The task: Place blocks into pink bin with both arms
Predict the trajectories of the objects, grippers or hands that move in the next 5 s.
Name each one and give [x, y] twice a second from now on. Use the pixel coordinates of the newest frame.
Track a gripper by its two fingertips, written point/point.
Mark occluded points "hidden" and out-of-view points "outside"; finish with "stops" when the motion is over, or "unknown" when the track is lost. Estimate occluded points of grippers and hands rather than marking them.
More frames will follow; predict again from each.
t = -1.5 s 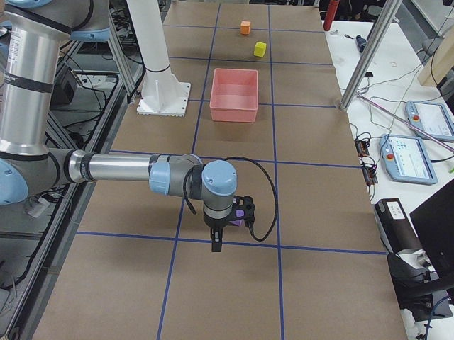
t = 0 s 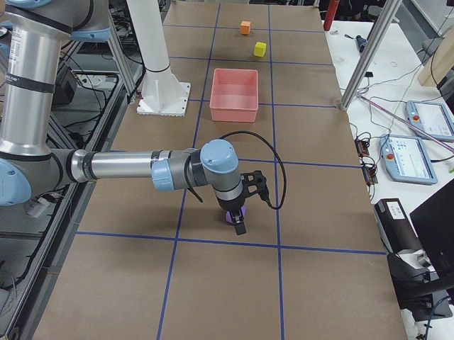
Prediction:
yellow block: [260, 50] [260, 50] [260, 50] [260, 50] [260, 50] [260, 49] [259, 48] [257, 47] [244, 63] [233, 83] [225, 98]
robot's left gripper: outside [266, 5]/[260, 10] [262, 29]/[258, 34] [263, 40]/[259, 47] [261, 45]/[257, 51] [261, 49]/[257, 55] [262, 48]/[259, 52] [258, 47]/[256, 51] [244, 64]/[242, 70] [238, 66]/[234, 75] [250, 44]/[243, 53]
robot's right gripper: [235, 207]/[242, 230] [236, 206]/[244, 229] [236, 207]/[243, 230] [236, 207]/[243, 230] [235, 207]/[243, 231] [235, 207]/[243, 231] [235, 207]/[243, 231] [235, 201]/[242, 225] [237, 188]/[243, 212] [239, 172]/[247, 192] [231, 159]/[242, 176]

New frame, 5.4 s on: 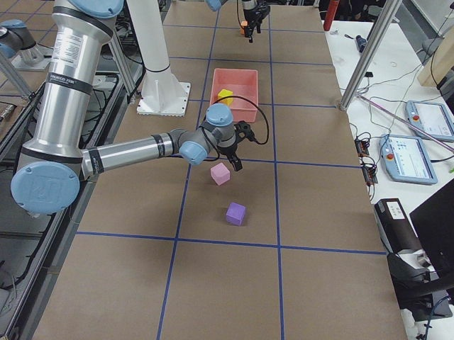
pink block: [221, 174] [221, 174] [221, 174] [221, 174] [225, 159] [231, 138] [240, 100] [242, 97] [245, 99] stops
robot's left gripper: [259, 33]/[252, 41] [261, 29]/[253, 37] [261, 29]/[253, 37] [260, 29]/[253, 37] [264, 25]/[256, 32] [270, 10]/[261, 18] [266, 5]/[257, 11] [258, 8]/[249, 13] [250, 7]/[243, 11] [244, 7]/[241, 12] [246, 9]/[244, 14]
robot's right gripper: [225, 153]/[236, 168] [221, 155]/[230, 169] [220, 160]/[228, 175] [218, 166]/[225, 180] [220, 161]/[224, 171] [232, 134]/[234, 145] [241, 98]/[241, 108] [242, 80]/[240, 89] [240, 74]/[238, 86] [245, 72]/[244, 85] [255, 78]/[256, 92]

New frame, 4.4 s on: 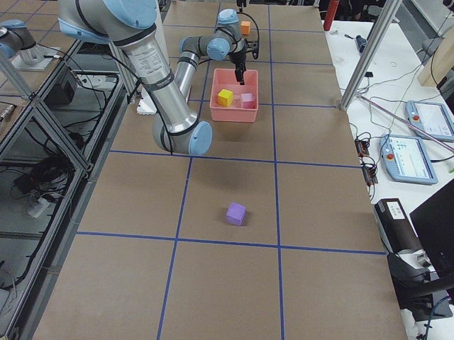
orange block: [245, 28] [245, 28] [245, 28] [245, 28] [245, 28] [247, 27] [251, 26] [255, 25] [251, 40] [245, 61] [243, 91]
robot's left gripper: [244, 7]/[241, 12] [246, 8]/[244, 13] [247, 15]/[245, 20] [247, 20]/[245, 26] [246, 22]/[243, 29] [247, 24]/[244, 30] [250, 27]/[247, 31] [257, 24]/[254, 28] [256, 31]/[254, 34] [245, 57]/[244, 62] [242, 62]/[240, 71]
robot's right gripper: [244, 72]/[243, 85] [254, 77]/[255, 91] [260, 87]/[263, 102] [262, 93]/[266, 108] [261, 96]/[266, 111] [261, 99]/[267, 114] [266, 110]/[273, 125] [265, 137]/[275, 155] [255, 169]/[266, 188] [246, 196]/[257, 216] [245, 198]/[250, 220]

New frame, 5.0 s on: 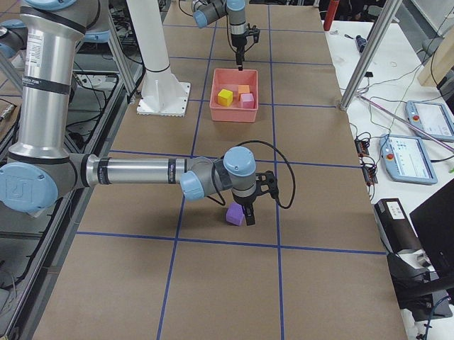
purple block: [236, 214] [236, 214] [236, 214] [236, 214] [236, 214] [238, 206] [245, 179] [252, 151] [252, 127] [245, 106] [238, 85]
robot's left gripper: [242, 62]/[240, 71] [242, 61]/[240, 70] [242, 61]/[239, 70] [241, 61]/[239, 70] [241, 61]/[239, 70] [242, 60]/[240, 68] [252, 41]/[247, 49] [260, 21]/[253, 29] [261, 1]/[253, 7] outside outside
robot's right gripper: [245, 198]/[250, 220] [244, 193]/[241, 214] [241, 196]/[237, 216] [240, 199]/[236, 219] [238, 204]/[233, 223] [239, 205]/[236, 218] [243, 182]/[242, 195] [254, 150]/[253, 161] [257, 117]/[256, 128] [252, 90]/[250, 99] [239, 82]/[237, 91]

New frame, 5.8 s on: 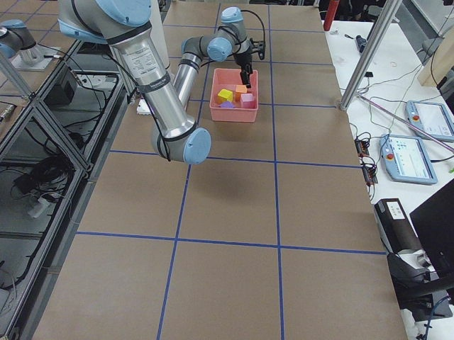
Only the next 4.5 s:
robot's right gripper: [250, 75]/[248, 88] [269, 92]/[273, 106] [279, 133]/[289, 149] [261, 185]/[267, 206] [236, 213]/[237, 237] [230, 219]/[230, 243] stops

